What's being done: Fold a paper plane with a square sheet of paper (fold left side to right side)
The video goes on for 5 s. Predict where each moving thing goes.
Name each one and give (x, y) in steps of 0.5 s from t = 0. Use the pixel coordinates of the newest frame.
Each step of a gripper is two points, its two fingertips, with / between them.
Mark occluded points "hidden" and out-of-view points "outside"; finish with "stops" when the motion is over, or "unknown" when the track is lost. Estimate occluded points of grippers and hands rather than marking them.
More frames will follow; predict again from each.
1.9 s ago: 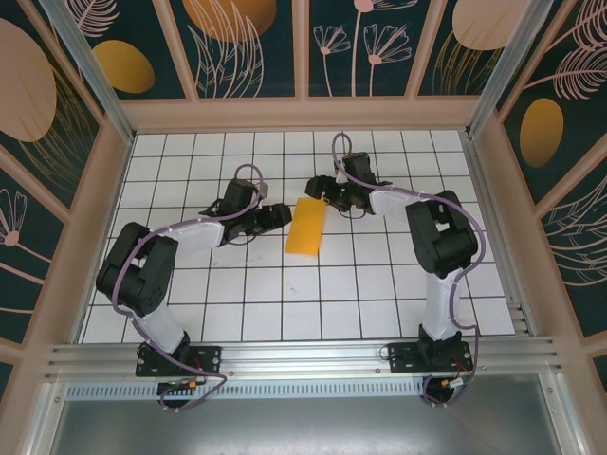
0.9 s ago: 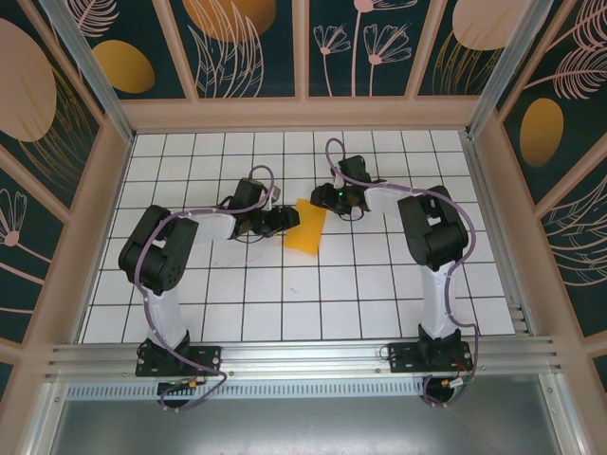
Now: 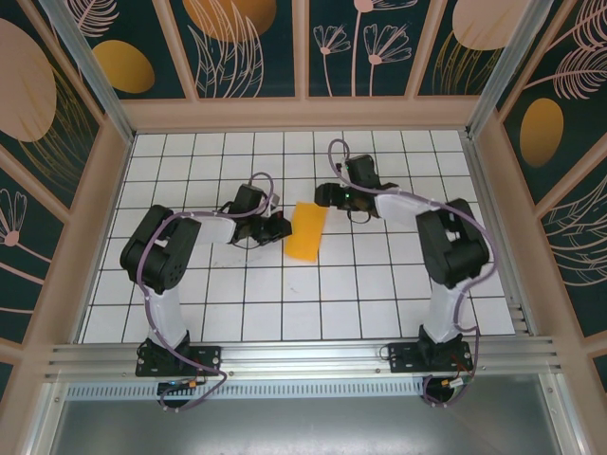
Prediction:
robot's left gripper: (292, 232)/(293, 232) (294, 238)/(294, 238) (293, 240)/(294, 240) (293, 240)/(294, 239) (293, 240)/(294, 239) (292, 240)/(294, 239) (281, 230)/(293, 224) (298, 206)/(305, 203) (310, 219)/(316, 217) stops
robot's right gripper: (317, 197)/(336, 199) (307, 257)/(326, 243) (294, 273)/(308, 254) (290, 263)/(298, 251) (294, 256)/(294, 255) (299, 248)/(299, 247) (297, 251)/(297, 251) (298, 254)/(298, 253) (298, 257)/(299, 256) (304, 252)/(304, 252) (314, 242)/(315, 242)

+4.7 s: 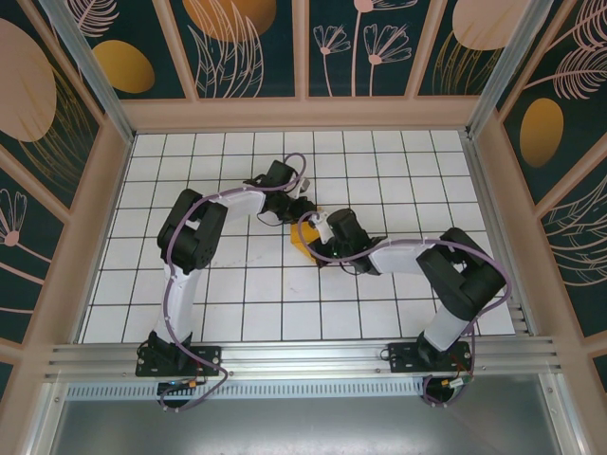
robot's left gripper: (310, 219)/(315, 218) (310, 219)/(315, 218) (310, 220)/(316, 219) (310, 220)/(316, 219) (310, 219)/(316, 218) (296, 205)/(306, 203) (302, 230)/(307, 229) (306, 238)/(311, 236) (304, 241)/(309, 240) stops
robot's right gripper: (310, 246)/(310, 246) (317, 241)/(317, 240) (320, 241)/(320, 241) (319, 240)/(320, 240) (319, 241)/(320, 241) (319, 242)/(320, 242) (319, 242)/(319, 242) (319, 242)/(319, 242) (319, 242)/(320, 242) (317, 242)/(324, 240) (307, 242)/(315, 241)

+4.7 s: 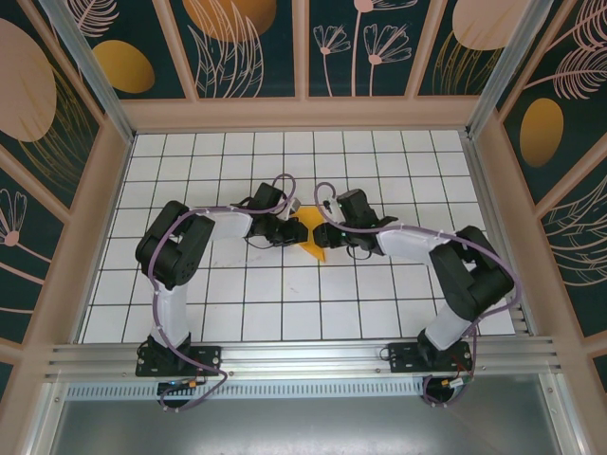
robot's right gripper: (316, 236)/(327, 234) (303, 251)/(311, 250) (307, 261)/(315, 260) (311, 262)/(317, 262) (318, 258)/(318, 258) (309, 251)/(309, 251) (309, 251)/(309, 251) (312, 254)/(312, 254) (319, 260)/(320, 260) (325, 265)/(326, 265) (322, 250)/(323, 250)

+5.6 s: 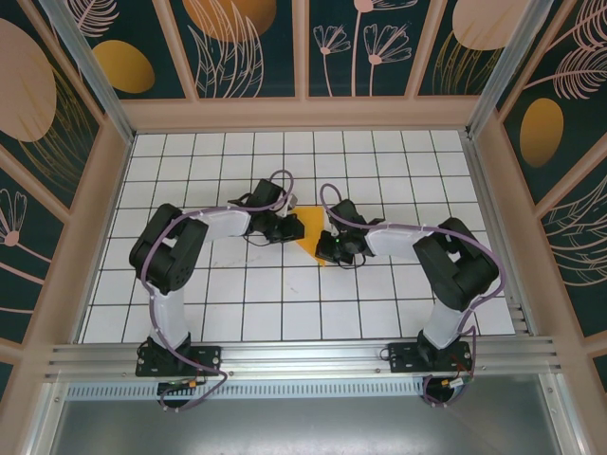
robot's left gripper: (301, 237)/(304, 236) (310, 245)/(311, 245) (310, 250)/(310, 250) (302, 243)/(302, 243) (293, 234)/(294, 234) (268, 226)/(278, 223) (282, 234)/(293, 229) (295, 232)/(303, 228) (300, 228)/(303, 226) stops
robot's right gripper: (320, 255)/(320, 256) (320, 255)/(320, 255) (320, 255)/(320, 256) (320, 255)/(320, 256) (319, 254)/(319, 254) (321, 247)/(329, 249) (325, 237)/(337, 238) (327, 237)/(338, 238) (311, 242)/(329, 239) (307, 248)/(323, 244) (312, 248)/(322, 245)

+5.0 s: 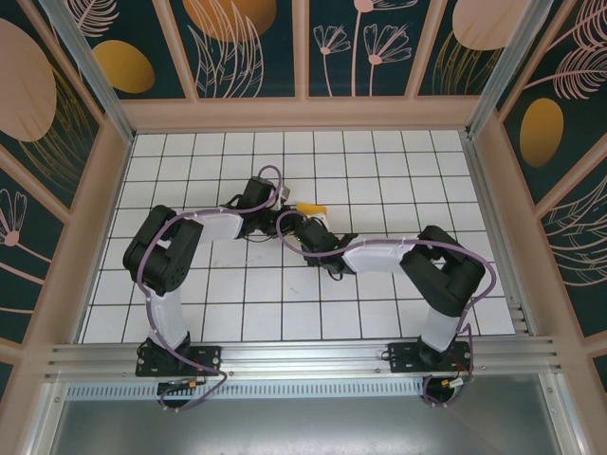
robot's left gripper: (301, 227)/(305, 225) (296, 220)/(307, 214) (285, 221)/(296, 215) (300, 234)/(309, 230) (305, 234)/(315, 229) stops
robot's right gripper: (312, 248)/(322, 245) (317, 249)/(320, 248) (323, 248)/(324, 248) (322, 248)/(323, 248) (321, 248)/(322, 248) (322, 247)/(322, 247) (320, 249)/(322, 249) (319, 248)/(323, 249) (327, 229)/(336, 232) (323, 235)/(331, 238) (320, 229)/(326, 231)

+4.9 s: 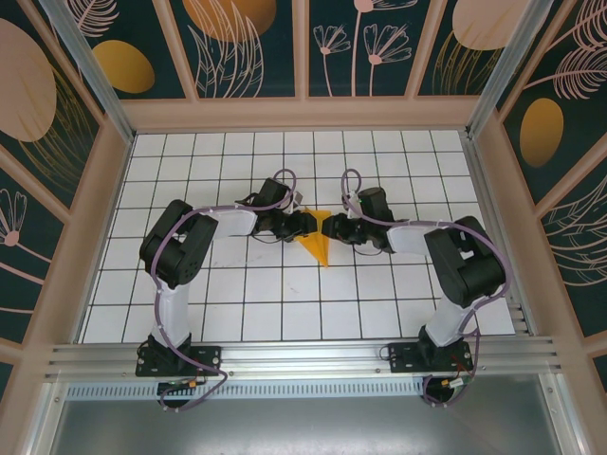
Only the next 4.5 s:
robot's left gripper: (307, 235)/(317, 231) (307, 235)/(317, 231) (307, 235)/(317, 231) (307, 235)/(317, 231) (307, 235)/(317, 231) (307, 235)/(317, 231) (303, 231)/(314, 228) (314, 221)/(321, 218) (314, 225)/(321, 223) (313, 226)/(319, 224)

